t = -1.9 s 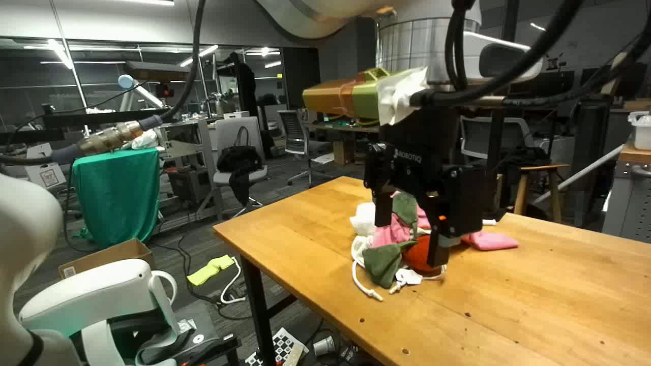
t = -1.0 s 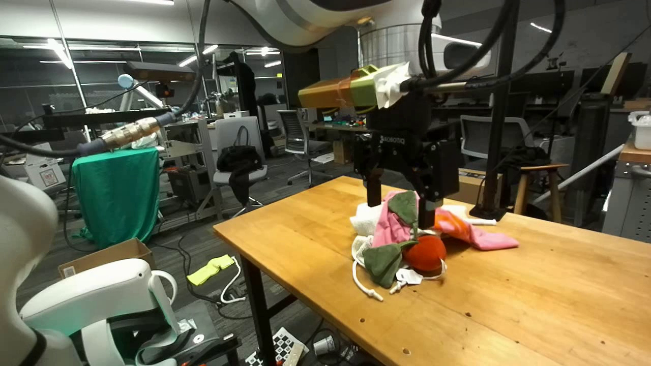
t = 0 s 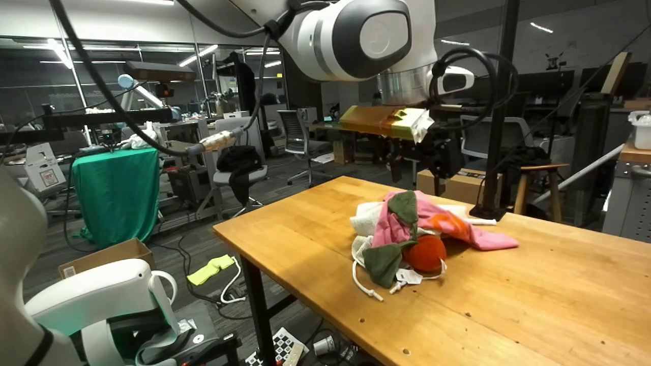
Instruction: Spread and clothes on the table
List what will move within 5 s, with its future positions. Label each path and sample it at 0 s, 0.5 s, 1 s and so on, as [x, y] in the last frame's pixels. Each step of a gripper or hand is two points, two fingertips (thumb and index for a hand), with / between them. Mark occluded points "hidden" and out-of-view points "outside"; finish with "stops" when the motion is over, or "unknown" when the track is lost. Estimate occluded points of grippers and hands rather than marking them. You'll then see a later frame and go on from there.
pink garment: [432, 224] [432, 224] [432, 224] [432, 224] [432, 225] [431, 226] [431, 229] [431, 228] [434, 227] [472, 233] [562, 244]
red plush with green leaves: [405, 248] [405, 248] [405, 248] [404, 249] [403, 249] [403, 250] [402, 253] [402, 253] [405, 256] [459, 258] [538, 261]
white towel: [374, 232] [374, 232] [374, 232] [374, 232] [373, 233] [372, 234] [370, 236] [370, 236] [373, 237] [401, 252] [436, 258]
thin white rope: [374, 266] [374, 266] [374, 266] [374, 267] [374, 268] [374, 268] [373, 269] [372, 269] [371, 272] [398, 284] [413, 285]
gripper: [440, 193]/[399, 182] [440, 200]/[405, 187] [442, 213]/[410, 198] [444, 217]/[413, 200] [436, 220]/[409, 201] [426, 226]/[402, 205] [419, 230]/[401, 212] [412, 224]/[406, 218] [413, 222]/[410, 219] [459, 211]/[456, 209] [555, 191]/[549, 190]

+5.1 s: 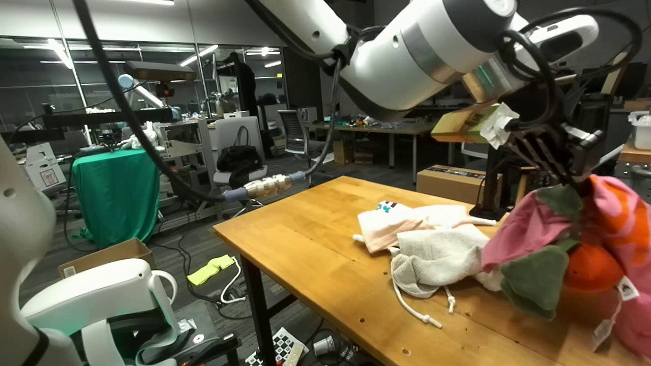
pink garment: [588, 247] [614, 277] [620, 330] [615, 332] [612, 333] [612, 333] [612, 333] [612, 333] [612, 333] [610, 332] [604, 330]
red plush with green leaves: [559, 261] [623, 331] hidden [584, 341] stops
white towel: [445, 258] [490, 283] [505, 291] [499, 291] [496, 291] [496, 291] [496, 291] [496, 291] [498, 294] [502, 292] [506, 281]
gripper: [588, 192]/[581, 191] outside outside outside [602, 234]/[556, 221] [495, 252]/[459, 236] [464, 274]/[426, 254] [482, 289]/[435, 270] [493, 298]/[443, 281] [487, 302]/[463, 294] [484, 287]/[479, 285]

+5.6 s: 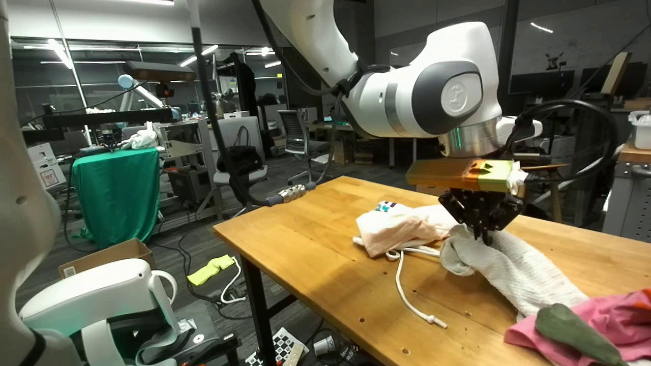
pink garment: [598, 326] [573, 309] [555, 294] stops
red plush with green leaves: [578, 336] [565, 347] [555, 353] stops
white towel: [512, 267] [483, 228] [443, 199] [412, 185] [377, 161] [362, 166] [350, 171] [344, 178] [349, 189] stops
thin white rope: [413, 277] [415, 266] [409, 257] [406, 252] [401, 246] [405, 258] stops
hand on the left: outside outside [10, 83]/[22, 85] [48, 77]/[60, 79] [95, 80]/[105, 82] [129, 90]/[137, 90] [138, 94]/[146, 95] [142, 97]/[151, 98] outside outside outside
gripper: [488, 245]/[483, 244] [460, 186]/[455, 185] [416, 150]/[413, 150] [379, 137]/[376, 137] [353, 121]/[351, 122] [345, 128]/[342, 129] [332, 141]/[330, 141] [332, 142]/[330, 143] [349, 143]/[337, 147] [381, 144]/[359, 152] [413, 157]/[387, 162]

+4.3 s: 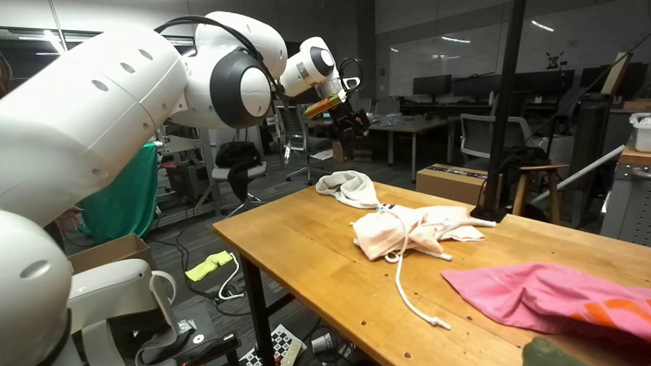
peach shirt: [412, 229] [412, 229] [412, 229] [412, 229] [411, 229] [409, 231] [407, 229] [413, 223] [441, 183] [463, 136] [467, 107]
thin white rope: [406, 261] [406, 261] [406, 261] [406, 261] [406, 261] [404, 261] [404, 260] [414, 252] [427, 236] [445, 200] [449, 191]
hand on the right: [82, 209]/[77, 224] [81, 212]/[78, 227] outside outside outside outside [66, 226]/[64, 242] [67, 226]/[65, 243] stops
gripper: [368, 142]/[349, 149] [403, 152]/[379, 158] [424, 171]/[396, 175] [434, 206]/[401, 204] [423, 224]/[390, 218] [409, 226]/[387, 221] [401, 218]/[398, 218] [418, 192]/[416, 192] [451, 133]/[448, 133] [478, 77]/[475, 78] [489, 39]/[486, 40]

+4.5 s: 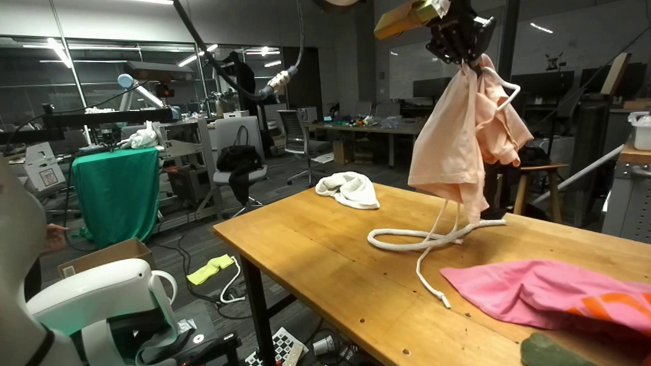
peach shirt: [465, 133] [468, 105] [470, 78] [460, 57] [425, 53] [379, 101] [334, 149] [312, 174] [295, 193] [281, 207] [283, 208]
thin white rope: [447, 197] [449, 190] [452, 184] [448, 176] [432, 168] [417, 194] [401, 220] [394, 226] [388, 230] [384, 233] [384, 233]
hand on the left: outside outside outside outside outside outside [41, 74]/[60, 82] [40, 84]/[58, 90] [41, 94]/[59, 98] [45, 104]/[63, 106] [48, 108]/[61, 113]
gripper: [479, 75]/[476, 75] [490, 37]/[487, 38] [492, 5]/[489, 6] outside outside [394, 38]/[392, 39] [343, 99]/[342, 99] [315, 138]/[313, 137] [292, 162]/[290, 162] [282, 163]/[280, 163] [289, 170]/[287, 169]

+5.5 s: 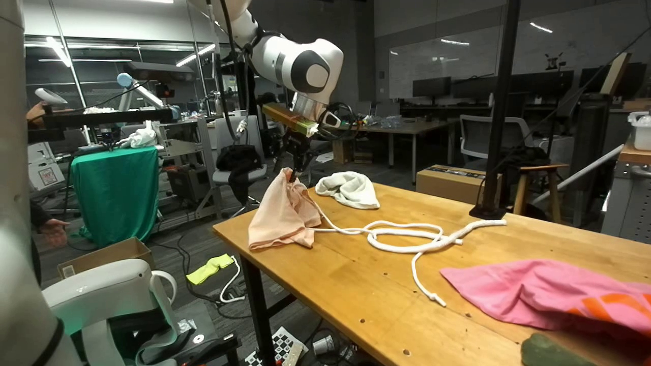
hand on the left: [45, 103]/[58, 110] [33, 117]/[45, 119] outside outside outside outside outside outside outside outside outside
gripper: [292, 181]/[277, 173] [324, 180]/[297, 173] [374, 187]/[344, 184] [400, 211]/[370, 202] [407, 230]/[377, 218] [421, 240]/[390, 227] [434, 243]/[403, 229] [447, 248]/[414, 233] [461, 254]/[427, 239] [479, 261]/[444, 244] [480, 270]/[445, 252]

